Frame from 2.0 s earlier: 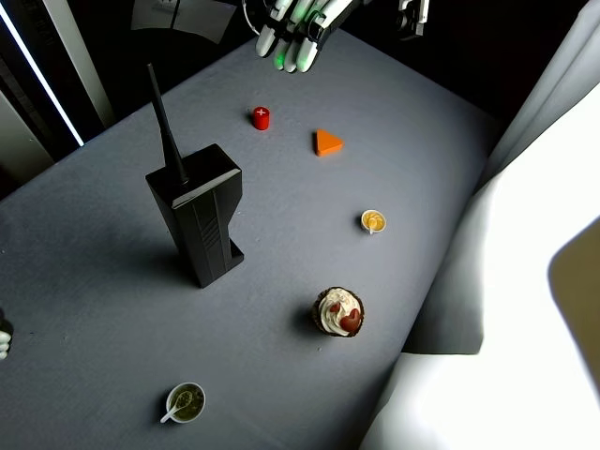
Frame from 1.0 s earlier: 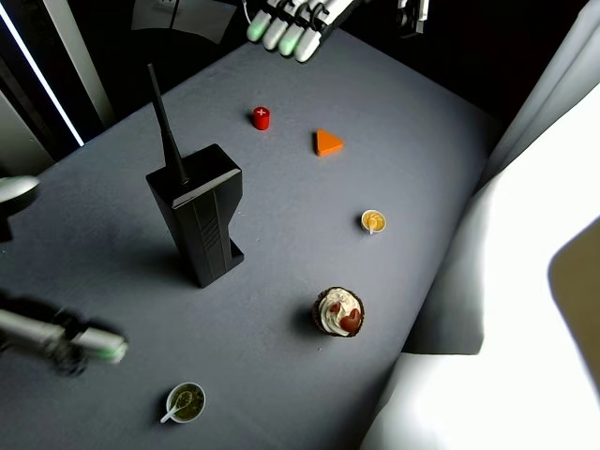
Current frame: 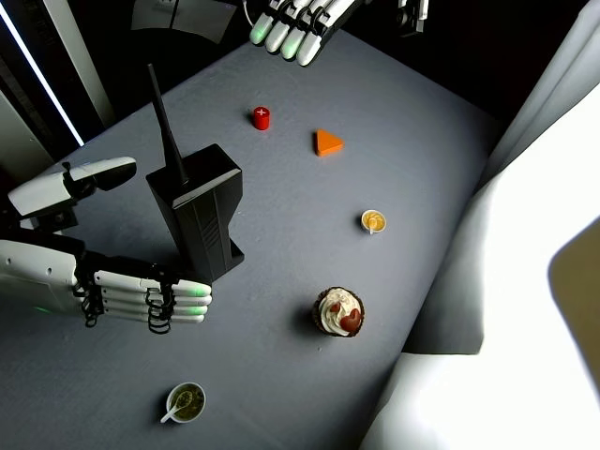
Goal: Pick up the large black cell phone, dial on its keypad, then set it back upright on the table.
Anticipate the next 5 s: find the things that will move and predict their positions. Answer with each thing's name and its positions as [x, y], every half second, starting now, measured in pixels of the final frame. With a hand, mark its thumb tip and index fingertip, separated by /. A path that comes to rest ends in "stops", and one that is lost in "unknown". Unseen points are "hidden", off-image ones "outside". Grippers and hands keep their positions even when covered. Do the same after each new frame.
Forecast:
large black cell phone: [200, 210] [200, 210] [200, 210] [200, 210] [199, 208] [206, 196] [216, 182] [238, 158] [258, 138] [265, 131] [270, 127]
left robot hand: [135, 167]/[211, 289] [155, 139]/[237, 266] [169, 125]/[256, 250] [183, 135]/[263, 248] [187, 161]/[263, 224] [197, 148]/[267, 189] [207, 133]/[275, 155] [222, 108]/[298, 125] [240, 85]/[321, 96] [247, 77]/[330, 86] [252, 73]/[335, 82]
right robot hand: [278, 23]/[254, 42] [277, 22]/[253, 38] [276, 21]/[251, 38] [277, 21]/[254, 37] [277, 21]/[254, 37] [283, 19]/[259, 36] [293, 18]/[266, 40] [324, 27]/[281, 68] [345, 45]/[310, 94] [346, 58]/[314, 104] [342, 70]/[311, 111]

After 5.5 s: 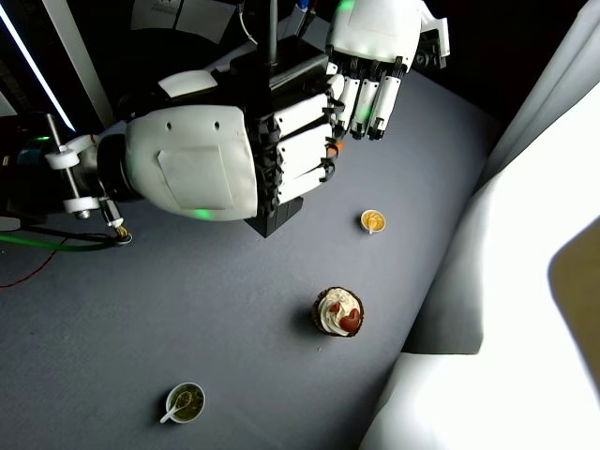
large black cell phone: [275, 124] [274, 125] [273, 121] [272, 118] [270, 115] [274, 128] [271, 157] [260, 174] [247, 187] [238, 195] [230, 201]
left robot hand: [257, 68]/[340, 77] [256, 69]/[341, 78] [255, 65]/[339, 74] [254, 62]/[338, 71] [252, 60]/[336, 68] [255, 74]/[338, 88] [261, 105]/[336, 124] [254, 123]/[324, 143] [240, 140]/[310, 159] [232, 148]/[301, 167] [224, 155]/[291, 173]
right robot hand: [337, 82]/[308, 117] [329, 82]/[299, 112] [343, 76]/[312, 111] [337, 92]/[305, 120] [333, 86]/[302, 113] [344, 59]/[310, 90] [303, 30]/[254, 67] [321, 16]/[283, 44] [371, 18]/[341, 51] [385, 39]/[365, 83] [382, 57]/[368, 102]

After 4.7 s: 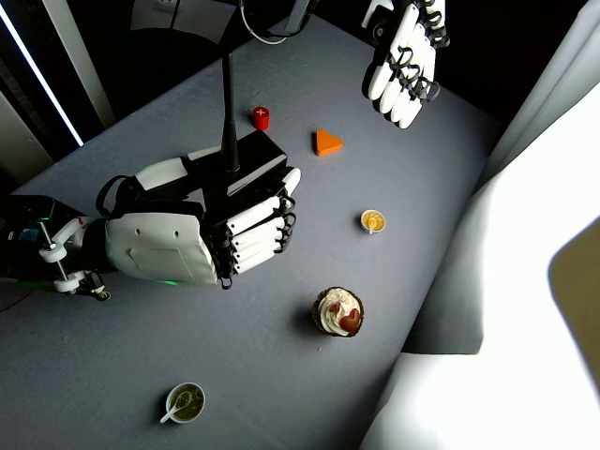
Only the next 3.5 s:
large black cell phone: [235, 197] [226, 204] [219, 205] [213, 192] [219, 193] [221, 192] [217, 189] [217, 189]
left robot hand: [229, 150]/[297, 170] [221, 158]/[287, 175] [213, 159]/[279, 177] [205, 150]/[272, 160] [205, 140]/[290, 180] [193, 119]/[303, 199] [146, 106]/[280, 223] [104, 118]/[242, 247]
right robot hand: [386, 50]/[371, 98] [379, 61]/[364, 106] [368, 68]/[348, 114] [363, 66]/[343, 113] [349, 63]/[327, 110] [341, 62]/[317, 108] stops

